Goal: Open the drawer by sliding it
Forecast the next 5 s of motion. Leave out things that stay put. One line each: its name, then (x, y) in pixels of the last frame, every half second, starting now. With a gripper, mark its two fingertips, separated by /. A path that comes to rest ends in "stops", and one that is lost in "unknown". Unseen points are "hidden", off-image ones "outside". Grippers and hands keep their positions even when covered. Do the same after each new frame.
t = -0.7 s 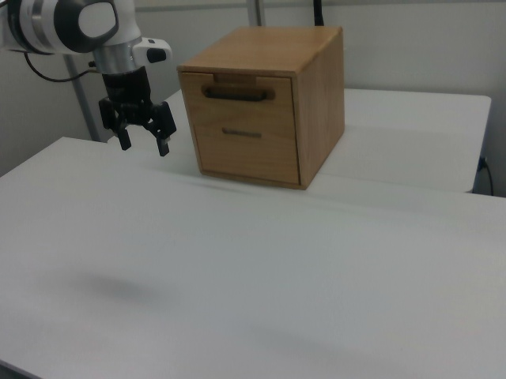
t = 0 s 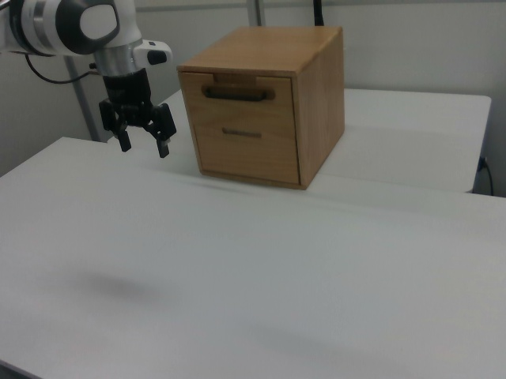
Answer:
gripper: (165, 156)/(130, 151) (165, 156)/(131, 151) (173, 155)/(139, 149) (176, 152)/(142, 146) (184, 160)/(154, 153) (186, 160)/(174, 143) (199, 145)/(203, 116) (214, 118)/(220, 84) (229, 116)/(233, 84) (236, 108)/(239, 92) (237, 102)/(238, 96)

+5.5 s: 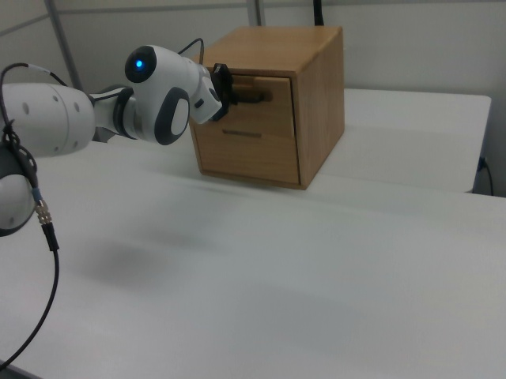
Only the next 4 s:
wooden drawer with black handle: (237, 106) (226, 117) (217, 126) stops
gripper: (235, 103)/(236, 97) (215, 119)/(217, 112) (199, 131)/(201, 125) (187, 109)/(194, 84) (154, 97)/(169, 61) (137, 112)/(140, 83) (134, 138)/(111, 131) (153, 151)/(116, 155) (160, 151)/(123, 149)

